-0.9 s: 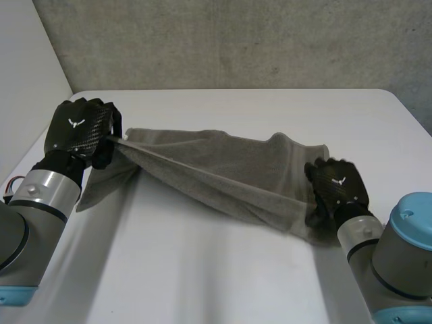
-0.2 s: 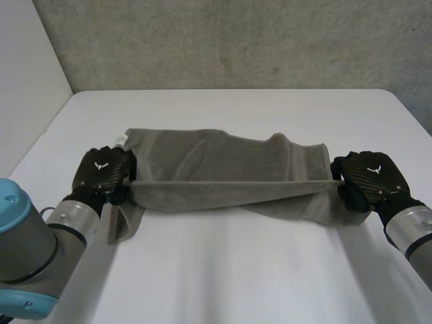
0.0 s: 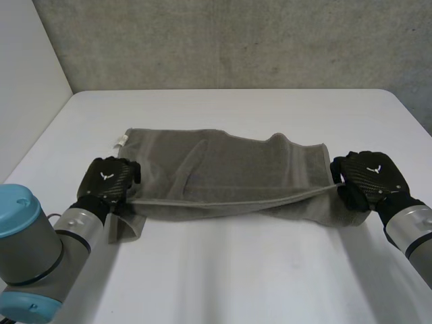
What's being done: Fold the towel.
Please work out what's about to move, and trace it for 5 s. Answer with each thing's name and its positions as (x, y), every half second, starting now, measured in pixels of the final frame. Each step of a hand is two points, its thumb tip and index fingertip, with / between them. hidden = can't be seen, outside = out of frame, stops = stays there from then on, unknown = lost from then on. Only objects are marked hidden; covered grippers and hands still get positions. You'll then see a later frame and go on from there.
gray towel: (228, 179) (236, 176) (236, 180) (243, 175) (243, 174) (238, 185) (238, 190) (234, 182) (233, 182) (232, 182) (236, 185)
left robot hand: (128, 206)/(137, 182) (149, 216)/(157, 176) (166, 227)/(179, 188) (141, 218)/(151, 194) (107, 193)/(114, 181) (88, 171)/(96, 165) (109, 175)/(119, 153) (119, 169)/(130, 119) (123, 181)/(131, 122) (126, 190)/(132, 125) (128, 192)/(134, 126)
right robot hand: (342, 189)/(337, 182) (376, 175)/(372, 166) (381, 174)/(373, 165) (393, 168)/(386, 159) (400, 172)/(393, 165) (386, 187)/(375, 180) (359, 177)/(341, 153) (351, 168)/(334, 127) (361, 193)/(346, 159) (353, 196)/(338, 175) (260, 165)/(248, 148)

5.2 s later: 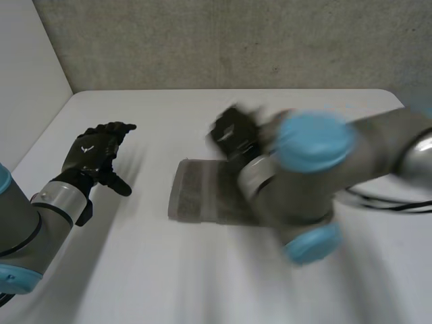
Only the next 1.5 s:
gray towel: (238, 186) (240, 190) (243, 189) (226, 189)
left robot hand: (128, 192)/(134, 127) (137, 188)/(144, 122) (168, 179)/(179, 109) (157, 158)/(165, 82)
right robot hand: (223, 153)/(211, 138) (260, 196)/(228, 146) (315, 200)/(299, 171) (199, 208)/(181, 189)

